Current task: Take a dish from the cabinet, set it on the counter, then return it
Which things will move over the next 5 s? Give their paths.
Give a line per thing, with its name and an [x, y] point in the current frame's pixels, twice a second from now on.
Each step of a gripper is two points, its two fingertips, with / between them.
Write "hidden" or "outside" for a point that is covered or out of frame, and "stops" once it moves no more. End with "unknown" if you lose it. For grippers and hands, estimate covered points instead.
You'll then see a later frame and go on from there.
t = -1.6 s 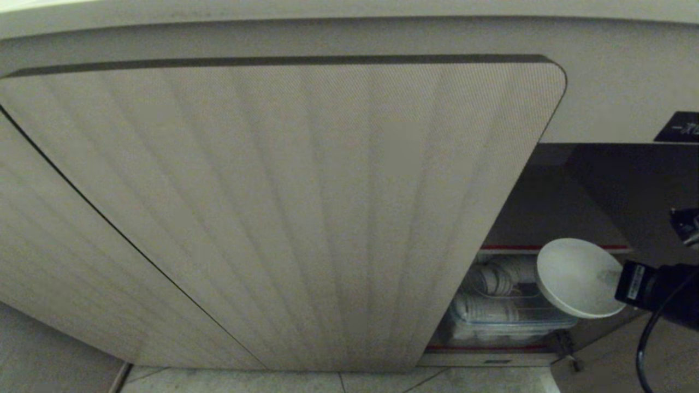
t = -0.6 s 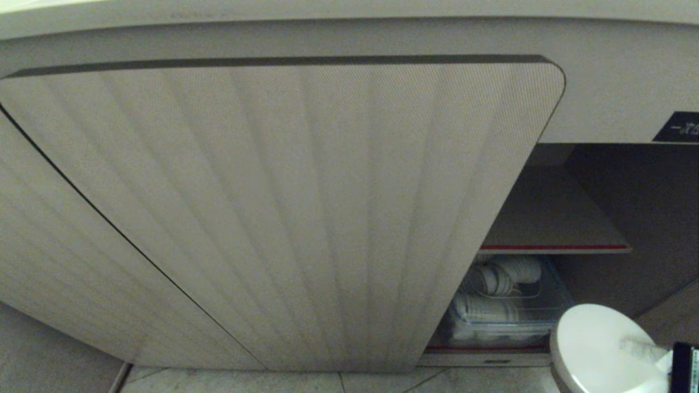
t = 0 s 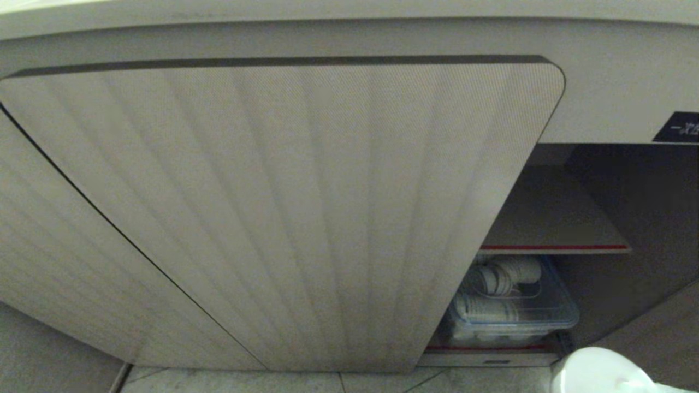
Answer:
robot's right gripper: [610, 373]/[614, 372] [612, 376]/[617, 375] [612, 388]/[616, 386] [609, 386]/[613, 384] outside/[613, 392] stops

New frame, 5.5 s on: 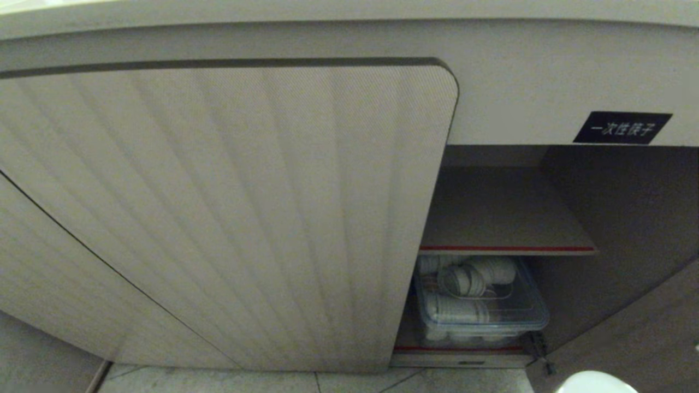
robot's right gripper: [605, 392]/[609, 390] [606, 392]/[610, 390] [606, 388]/[610, 386] [606, 385]/[610, 383] [601, 387]/[605, 385] outside/[595, 391] outside/[590, 392] outside/[588, 390] outside outside outside

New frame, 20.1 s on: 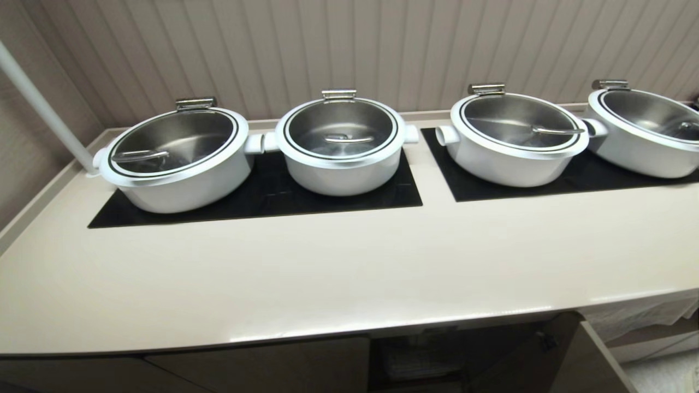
white bowl: hidden hidden hidden [606, 388] [604, 368] [585, 320] [541, 284] [509, 267] [502, 263] [501, 259] [498, 256]
robot's right gripper: outside outside outside [604, 388]/[606, 383] [599, 335]/[603, 333] [581, 292]/[585, 291] [540, 266]/[544, 266] [509, 253]/[512, 253] [505, 255]/[508, 255] [503, 245]/[506, 245] [501, 245]/[505, 245]

